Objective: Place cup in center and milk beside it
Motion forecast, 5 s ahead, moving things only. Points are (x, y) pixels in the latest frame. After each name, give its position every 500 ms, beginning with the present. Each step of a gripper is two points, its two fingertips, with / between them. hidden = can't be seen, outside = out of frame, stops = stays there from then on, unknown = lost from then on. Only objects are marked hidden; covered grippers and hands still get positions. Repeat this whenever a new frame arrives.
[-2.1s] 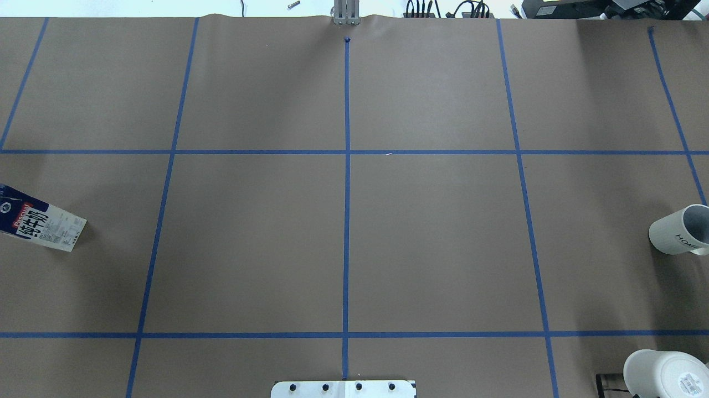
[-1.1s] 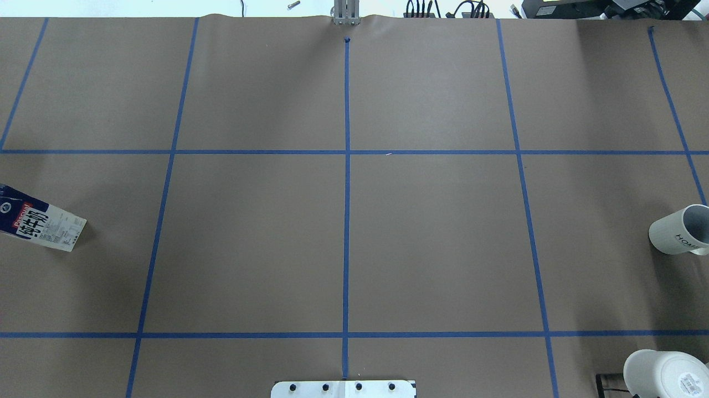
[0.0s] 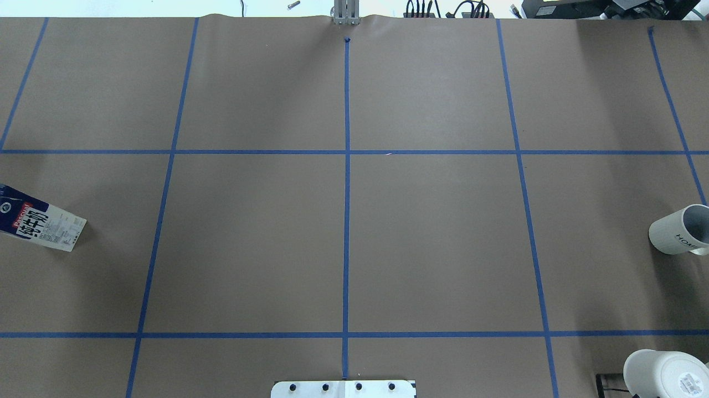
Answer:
white mug with lettering: (681, 230) (681, 230) (681, 230) (680, 229) (679, 228) (654, 211) (584, 170) (485, 154) (398, 152) (371, 154) (351, 157)
robot's right gripper: outside outside (704, 222)/outside (701, 225)/outside outside (708, 208)/outside (636, 159)/(638, 159) (484, 149)/(486, 149) (418, 147)/(419, 148) (388, 147)/(390, 148) (372, 155)/(373, 155)

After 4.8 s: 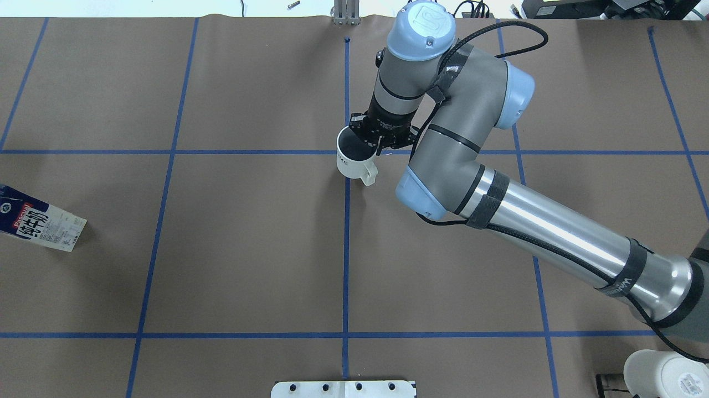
robot's left gripper: outside outside outside outside outside outside outside outside outside outside outside/(5, 187)
robot's right gripper: (376, 151)/(377, 151) (365, 156)/(367, 156) (362, 155)/(371, 157) (345, 140)/(381, 148) (383, 130)/(426, 141) (406, 131)/(448, 142) (414, 133)/(457, 144) (427, 133)/(470, 145) (447, 130)/(491, 142) (452, 131)/(496, 143) (455, 133)/(498, 145)

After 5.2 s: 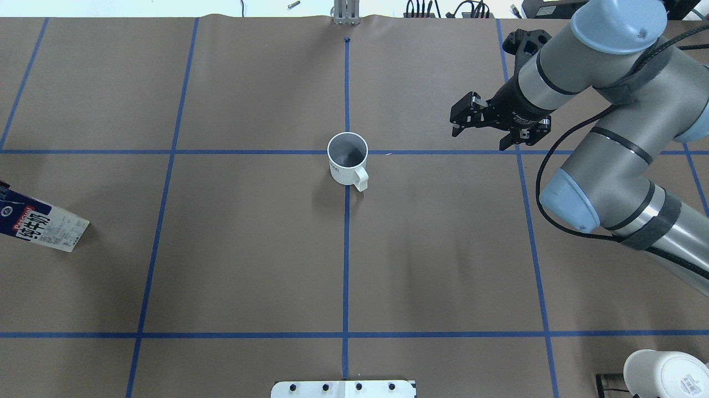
blue and white milk carton: (37, 220) (37, 221) (85, 186) (140, 146) (208, 113) (264, 109) (302, 117) (297, 127) (294, 130) stops
robot's left gripper: outside/(7, 188) outside/(10, 190) (3, 208)/(26, 180) (73, 147)/(93, 119) (184, 110)/(198, 82) (258, 92)/(267, 65) (290, 111)/(298, 86) (284, 122)/(292, 97) (278, 128)/(292, 90) (254, 116)/(272, 72) (163, 104)/(206, 72)
robot's right gripper: (455, 133)/(498, 145) (456, 133)/(499, 145) (459, 131)/(502, 143) (501, 129)/(544, 140) (615, 135)/(661, 142) (666, 150)/outside (669, 151)/outside (669, 151)/outside (668, 150)/outside (668, 149)/outside (674, 149)/outside

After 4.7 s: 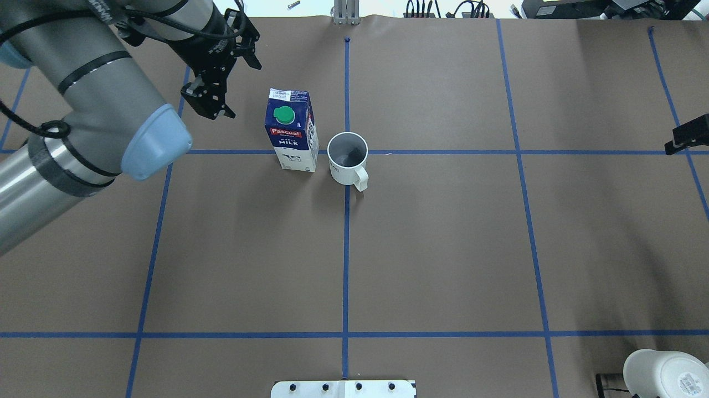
robot's left gripper: (231, 113)/(255, 69) (128, 93)/(177, 71) (2, 75)/(57, 86) outside outside outside outside outside outside outside outside
robot's right gripper: (670, 150)/outside (675, 149)/outside (678, 148)/outside (683, 145)/outside (696, 144)/outside outside (695, 146)/outside (690, 148)/outside (686, 150)/outside (681, 150)/outside (680, 146)/outside

